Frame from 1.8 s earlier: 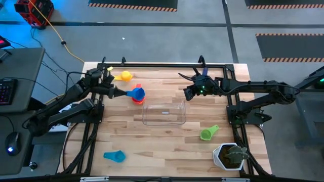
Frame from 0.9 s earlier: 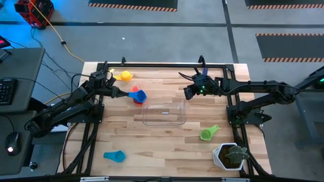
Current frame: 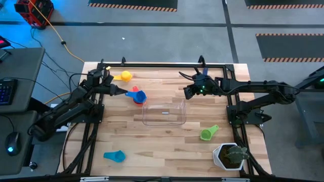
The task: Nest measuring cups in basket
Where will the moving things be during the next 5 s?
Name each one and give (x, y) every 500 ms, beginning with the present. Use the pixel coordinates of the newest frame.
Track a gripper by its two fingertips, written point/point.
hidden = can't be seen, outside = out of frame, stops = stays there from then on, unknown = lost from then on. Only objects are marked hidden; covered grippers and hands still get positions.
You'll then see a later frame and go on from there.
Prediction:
robot's left gripper: (127, 92)/(127, 92) (124, 86)/(125, 86) (123, 95)/(123, 95) (122, 103)/(122, 103) (129, 102)/(129, 102) (131, 99)/(131, 99) (133, 96)/(133, 96) (134, 94)/(134, 94) stops
robot's right gripper: (183, 89)/(186, 87) (184, 87)/(187, 85) (184, 87)/(187, 85) (172, 81)/(173, 81) (155, 81)/(155, 81) (146, 91)/(146, 91) (144, 96)/(144, 96) (143, 97)/(143, 97) (143, 95)/(143, 95) (144, 94)/(144, 94) (146, 91)/(146, 91)

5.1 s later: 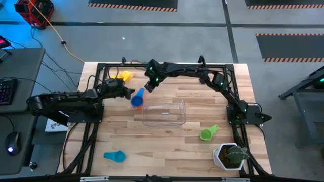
robot's left gripper: (135, 90)/(135, 90) (130, 71)/(130, 71) (116, 70)/(122, 71) (113, 71)/(120, 69) (110, 77)/(117, 74) (112, 77)/(118, 73) (106, 77)/(113, 74) (110, 80)/(115, 76) (116, 82)/(122, 79) (118, 80)/(124, 77) (122, 85)/(127, 80)
robot's right gripper: (146, 89)/(146, 89) (157, 75)/(157, 75) (168, 81)/(168, 81) (178, 88)/(178, 88) (178, 90)/(178, 90) (177, 88)/(177, 88) (177, 88)/(177, 88) (177, 89)/(177, 89) (178, 88)/(178, 88) stops

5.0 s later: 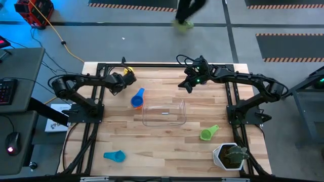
yellow measuring cup: (127, 72) (127, 72) (129, 72) (132, 72) (132, 71) (134, 72) (136, 81) (139, 86) (142, 92) (145, 92) (148, 92)
robot's left gripper: (122, 85)/(127, 80) (120, 83)/(125, 78) (122, 82)/(127, 77) (125, 79)/(125, 78) (122, 72)/(122, 72) (125, 68)/(125, 68) (132, 80)/(132, 80) (128, 88)/(128, 88) (138, 92)/(138, 92) (146, 95)/(146, 95) (147, 95)/(147, 95)
robot's right gripper: (178, 86)/(178, 86) (178, 86)/(178, 86) (178, 86)/(178, 86) (178, 86)/(178, 86) (178, 86)/(178, 86) (175, 81)/(175, 81) (170, 80)/(170, 80) (166, 83)/(166, 83) (165, 91)/(165, 87) (156, 99)/(155, 91) (156, 99)/(155, 92)

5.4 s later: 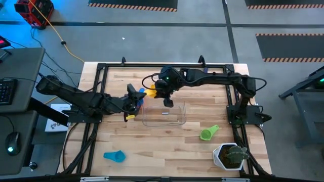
blue measuring cup: (137, 99) (137, 99) (137, 99) (137, 99) (137, 99) (137, 99) (137, 99) (137, 99) (143, 93) (148, 87) (148, 86)
red measuring cup: (138, 101) (138, 101) (138, 101) (138, 101) (138, 101) (138, 101) (138, 101) (138, 101) (143, 95) (148, 90) (149, 89)
yellow measuring cup: (150, 92) (166, 85) (174, 81) (155, 82) (146, 82) (142, 83) (143, 76) (148, 72) (149, 72) (151, 74) (152, 76)
robot's left gripper: (146, 94)/(146, 94) (141, 91)/(141, 95) (129, 83)/(133, 88) (131, 81)/(134, 88) (139, 81)/(142, 88) (120, 82)/(125, 87) (130, 112)/(130, 113) (134, 110)/(134, 110) (139, 101)/(139, 101) (147, 97)/(147, 97) (140, 93)/(140, 93)
robot's right gripper: (155, 97)/(155, 96) (172, 92)/(172, 92) (175, 89)/(175, 89) (150, 82)/(150, 82) (146, 75)/(146, 75) (140, 84)/(140, 84) (140, 79)/(140, 79) (146, 75)/(146, 75) (146, 76)/(146, 76) (149, 78)/(149, 78) (152, 78)/(152, 78)

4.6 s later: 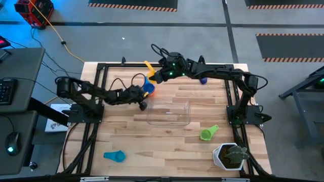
yellow measuring cup: (151, 75) (152, 76) (151, 83) (152, 85) stops
green measuring cup: (208, 133) (208, 133) (208, 133) (208, 133) (208, 133) (208, 133) (208, 133) (208, 133) (208, 133) (208, 133) (213, 138)
robot's left gripper: (148, 96)/(148, 96) (138, 91)/(138, 91) (133, 82)/(133, 82) (132, 82)/(132, 82) stops
robot's right gripper: (149, 78)/(149, 78) (150, 82)/(150, 82) (146, 88)/(146, 88) (147, 86)/(149, 85) (149, 84)/(154, 81) (176, 93)/(180, 89) (198, 115)/(199, 110) (209, 132)/(207, 125) (206, 133)/(205, 127) (205, 134)/(204, 130) (209, 136)/(209, 136)

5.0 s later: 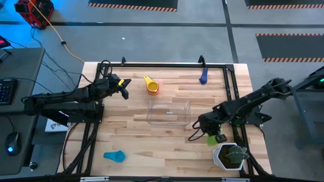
green measuring cup: (213, 138) (187, 114) hidden hidden hidden hidden (155, 84) stops
robot's left gripper: (131, 80)/(131, 80) (133, 80)/(133, 80) (131, 74)/(131, 74) (118, 67)/(118, 67) (118, 67)/(118, 67) (118, 67)/(118, 67) (118, 67)/(118, 67) (137, 78)/(137, 78) (144, 85)/(144, 85) (146, 85)/(146, 85) (148, 84)/(148, 84)
robot's right gripper: (209, 136)/(209, 136) (185, 110)/(185, 110) (156, 86)/(156, 86) (152, 82)/(152, 82) (152, 84)/(152, 83) (153, 85)/(151, 83) (155, 75)/(153, 72) (164, 71)/(164, 71) (160, 75)/(160, 75) (160, 78)/(160, 78) (152, 79)/(152, 79)

